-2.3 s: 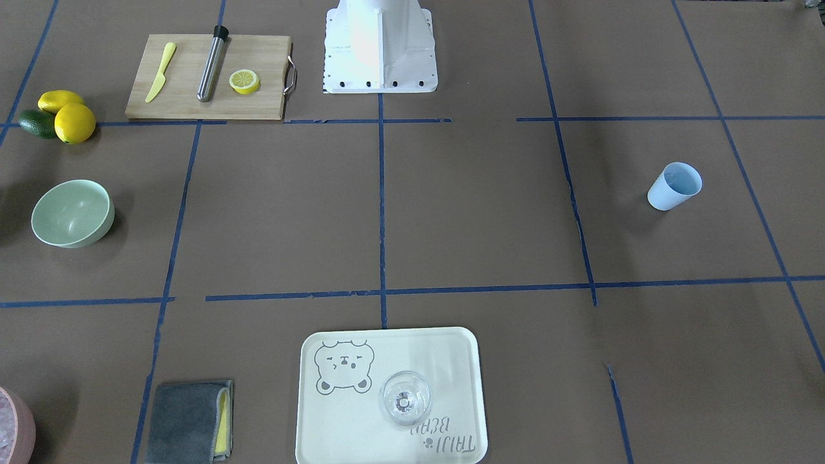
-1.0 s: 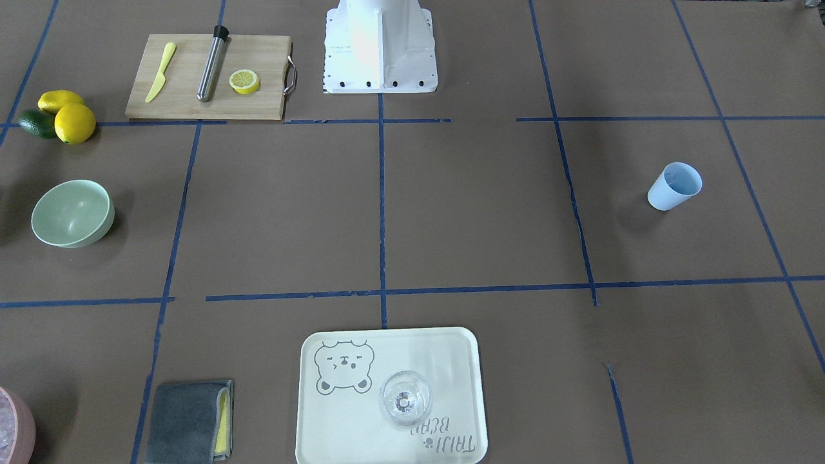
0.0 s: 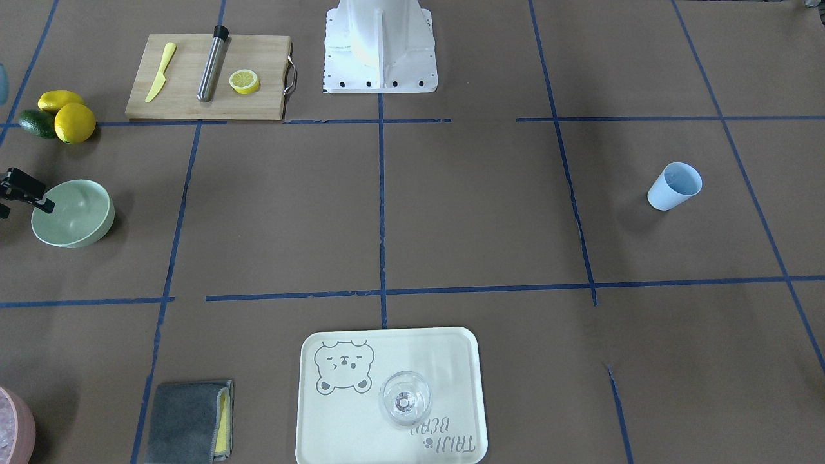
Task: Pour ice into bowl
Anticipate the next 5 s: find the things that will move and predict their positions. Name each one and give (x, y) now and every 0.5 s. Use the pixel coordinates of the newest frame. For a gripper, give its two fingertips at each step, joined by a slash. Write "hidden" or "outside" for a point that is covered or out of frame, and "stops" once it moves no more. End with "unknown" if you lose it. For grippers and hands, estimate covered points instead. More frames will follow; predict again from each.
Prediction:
pale green bowl: (74, 214) (88, 213) (102, 211) (130, 209) (240, 202) (337, 191) (433, 179) (449, 183) stops
robot's left gripper: outside outside outside outside outside outside outside outside outside outside/(795, 139) (799, 163)/(759, 138)
robot's right gripper: (49, 207)/(6, 212) (61, 214)/(24, 216) (57, 217)/(50, 217) (103, 215)/(101, 215) (243, 204)/(241, 204) (373, 194)/(371, 194) (407, 183)/(405, 183) (421, 184)/(417, 184) (439, 182)/(411, 181) (408, 172)/(366, 175) (333, 182)/(293, 181)

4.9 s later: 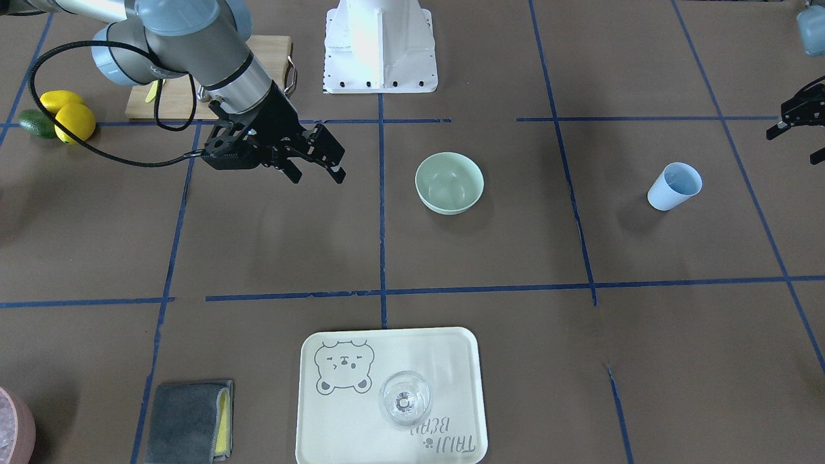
robot's left gripper: (810, 159)/(770, 136) (739, 164)/(702, 137) (709, 160)/(673, 134) (700, 169)/(659, 156) (701, 160)/(659, 155) (703, 156)/(660, 154) (694, 164)/(653, 163) (680, 179)/(640, 178) (680, 184)/(639, 185) (698, 189)/(656, 192) (700, 195)/(658, 199)
robot's right gripper: (342, 179)/(301, 179) (318, 182)/(279, 180) (306, 185)/(267, 182) stops

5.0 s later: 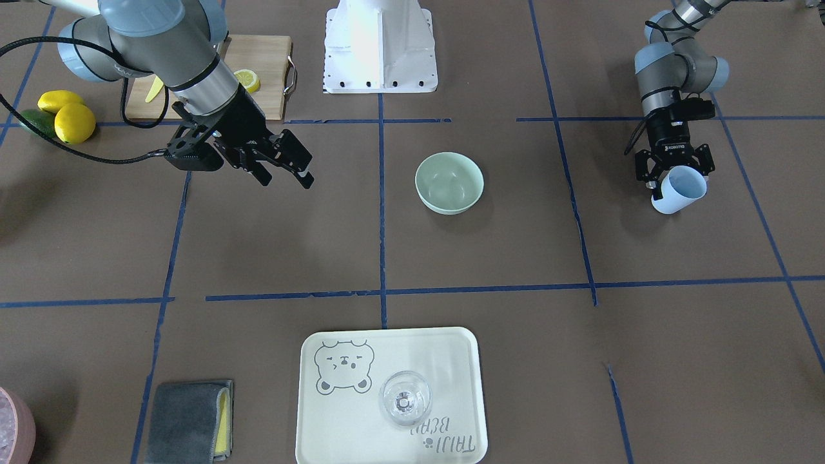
light blue cup: (678, 191) (680, 194) (669, 194) (626, 188) (583, 182) (550, 178) (531, 178) (512, 178) (494, 168) (489, 162) (496, 163)
clear ice cubes: hidden hidden hidden hidden hidden (558, 180) hidden hidden (468, 171) (457, 182) (450, 189)
robot's left gripper: (700, 196)/(659, 199) (701, 201)/(662, 205) (689, 210)/(656, 213) (655, 202)/(616, 202) (614, 181)/(576, 183) (559, 196)/(532, 197) (527, 187)/(514, 188) (507, 192)/(506, 191) (485, 180)/(492, 177) (481, 174)/(493, 169) (482, 173)/(494, 167)

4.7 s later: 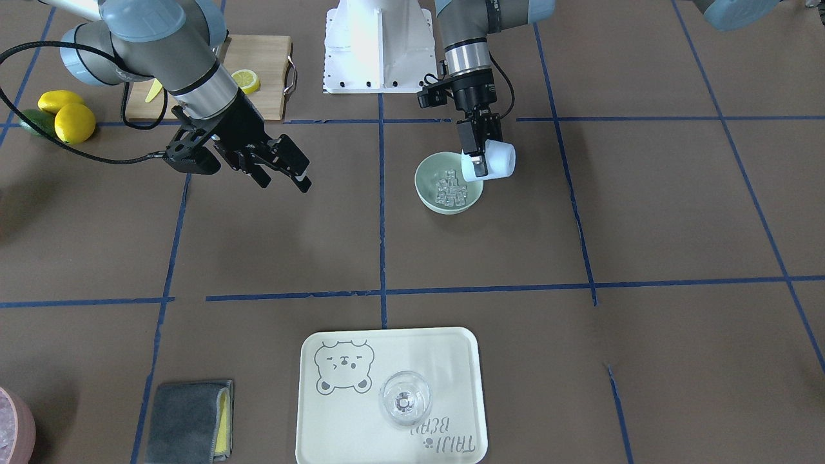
light blue cup: (489, 161) (503, 165) (518, 169) (540, 174) (565, 179) (620, 181) (664, 184) (676, 191) (687, 198) stops
robot's left gripper: (482, 174)/(494, 168) (485, 171)/(492, 165) (526, 180)/(510, 174) (550, 184)/(519, 184) (582, 191)/(547, 192) (635, 195)/(601, 196) (686, 196)/(654, 197) (714, 202)/(684, 205) (706, 212)/(677, 215) stops

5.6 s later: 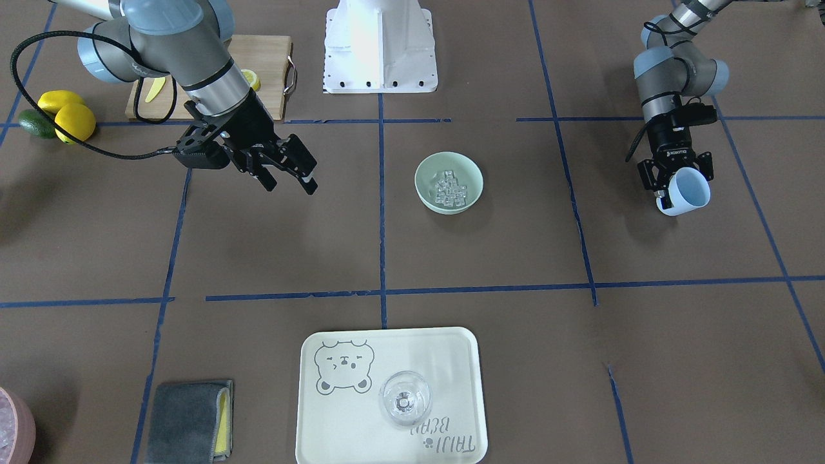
robot's left gripper: (699, 205)/(668, 209) (698, 203)/(665, 207) (699, 197)/(655, 200) (694, 182)/(649, 181) (675, 157)/(633, 146) (688, 145)/(648, 129) (716, 141)/(676, 121) (749, 145)/(706, 124) (755, 147)/(711, 126) stops
robot's right gripper: (312, 191)/(274, 188) (312, 191)/(274, 188) (315, 189)/(277, 186) (317, 187)/(279, 185) (319, 181)/(281, 180) (340, 166)/(302, 167) (378, 152)/(340, 153) (411, 163)/(372, 161) (430, 178)/(391, 174) (424, 183)/(402, 180) (422, 182)/(420, 182)

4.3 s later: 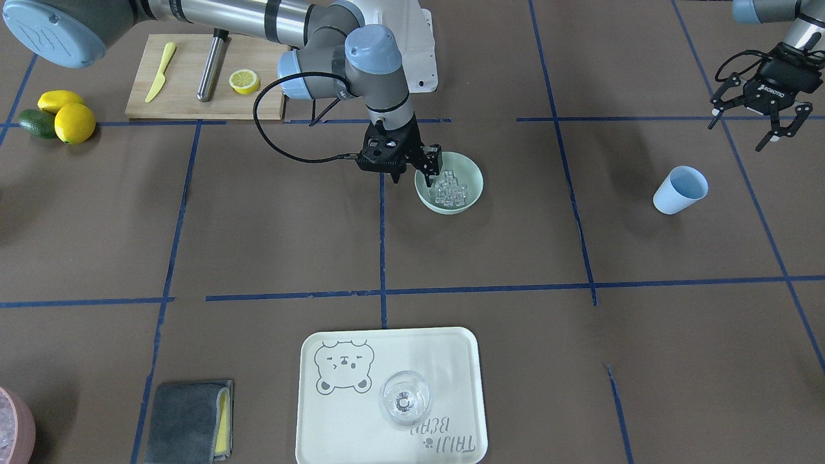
pale green bowl: (450, 183) (448, 182) (406, 182) (260, 189) (114, 196) stops
clear ice cubes: (450, 189) (448, 188) (408, 188) (268, 194) (129, 200) stops
robot's left gripper: (756, 149)/(712, 129) (756, 150)/(712, 129) (755, 151)/(712, 130) (756, 154)/(713, 134) (757, 155)/(713, 135) (757, 155)/(713, 135) (757, 155)/(713, 135) (757, 155)/(714, 135) (758, 154)/(715, 135) (773, 152)/(728, 133) (800, 153)/(755, 134)
robot's right gripper: (428, 182)/(395, 178) (419, 182)/(414, 182) (395, 181)/(393, 181) (253, 188)/(251, 188) (91, 201)/(89, 201) (64, 203)/(62, 204) (76, 209)/(74, 209) (91, 206)/(89, 207) (101, 202)/(81, 206) (49, 202)/(15, 209) outside

